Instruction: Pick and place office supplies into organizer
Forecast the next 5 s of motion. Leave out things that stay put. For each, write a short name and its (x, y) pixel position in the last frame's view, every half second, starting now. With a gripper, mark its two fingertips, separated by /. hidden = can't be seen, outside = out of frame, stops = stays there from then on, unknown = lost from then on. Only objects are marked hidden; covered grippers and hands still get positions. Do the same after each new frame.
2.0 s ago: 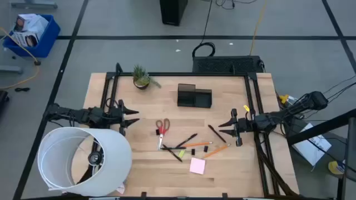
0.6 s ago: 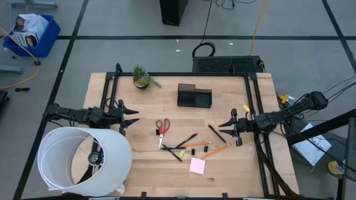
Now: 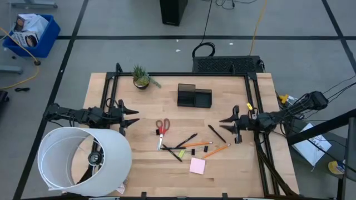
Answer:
robot's left gripper: (139, 113)/(139, 119) (139, 113)/(139, 119) (139, 112)/(139, 117) (138, 111)/(137, 113) (139, 113)/(138, 117) (140, 116)/(139, 120) (140, 118)/(139, 122) (141, 117)/(141, 121) (142, 119)/(143, 123) (143, 111)/(143, 116) (143, 112)/(144, 118)
robot's right gripper: (219, 124)/(219, 121) (225, 101)/(225, 100) (216, 113)/(216, 112) (208, 125)/(208, 124) (194, 142)/(194, 139) (186, 146)/(186, 143) (173, 152)/(174, 149) (170, 151)/(171, 146) (167, 146)/(168, 140) (166, 150)/(166, 143) (163, 150)/(164, 144)

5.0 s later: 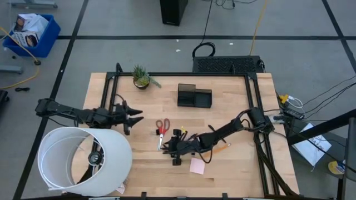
black pen: (173, 148) (171, 149) (170, 149) (166, 153) (165, 153) (166, 152) (166, 146) (168, 136) (177, 120) (187, 105) (192, 91)
robot's right gripper: (163, 150)/(164, 144) (163, 150)/(164, 144) (163, 150)/(163, 144) (161, 153)/(161, 147) (161, 152)/(161, 148) (158, 150)/(158, 148) (154, 146)/(154, 143) (153, 137)/(153, 136) (155, 125)/(155, 123) (169, 104)/(170, 103) (183, 84)/(184, 83)

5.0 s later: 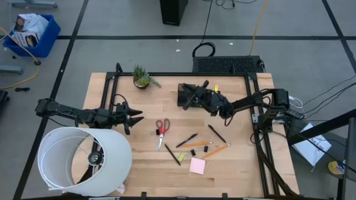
black pen: (192, 91) (194, 85) (192, 85) (190, 86) (187, 89) stops
robot's right gripper: (183, 84)/(184, 83) (187, 73)/(188, 72) (187, 73)/(187, 73) (185, 76)/(186, 75) (184, 77)/(186, 75) (174, 98)/(175, 96) (173, 121)/(173, 118) (178, 138)/(178, 135) (184, 138)/(183, 136) (194, 146)/(193, 143) (199, 150)/(198, 148)

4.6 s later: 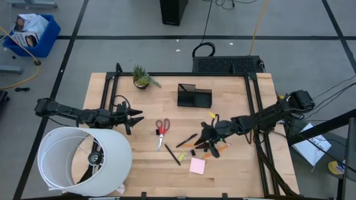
robot's left gripper: (143, 112)/(144, 118) (145, 117)/(145, 122) (148, 125)/(148, 131) (155, 127)/(156, 135) (157, 127)/(158, 135) (158, 129)/(159, 137) (158, 128)/(159, 137) stops
robot's right gripper: (195, 148)/(194, 146) (200, 148)/(199, 146) (199, 145)/(199, 143) (199, 145)/(198, 142) stops

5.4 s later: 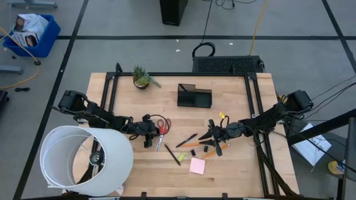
black binder clip: (157, 132) (160, 130) (165, 119) (171, 108) (177, 99) (184, 100) stops
robot's left gripper: (160, 130)/(160, 135) (163, 129)/(163, 134) (170, 116)/(171, 121) (180, 103)/(181, 108) (180, 97)/(182, 102) (186, 100)/(188, 105) (186, 95)/(187, 101) (185, 100)/(186, 103) (177, 111)/(177, 114) (167, 116)/(167, 119) (154, 120)/(154, 123)
robot's right gripper: (199, 142)/(198, 139) (198, 140)/(198, 138) (198, 140)/(198, 138) (198, 139)/(198, 137) (198, 139)/(197, 136) (198, 138)/(197, 135) (198, 138)/(197, 135) (198, 138)/(197, 135) (198, 138)/(198, 135) (198, 138)/(198, 135) (193, 133)/(193, 130)

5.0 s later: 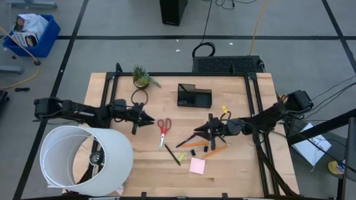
red-handled scissors: (164, 131) (164, 131) (164, 131) (164, 131) (164, 131) (164, 131) (165, 131) (173, 132) (174, 133) (172, 127) (170, 120)
robot's right gripper: (193, 133)/(193, 130) (173, 127)/(174, 125) (170, 118)/(171, 116) (167, 122)/(168, 121) (168, 121)/(169, 119) (170, 121)/(172, 119) (170, 120)/(171, 119) (169, 123)/(170, 121) (169, 123)/(169, 122) (164, 120)/(164, 119) (164, 108)/(164, 108)

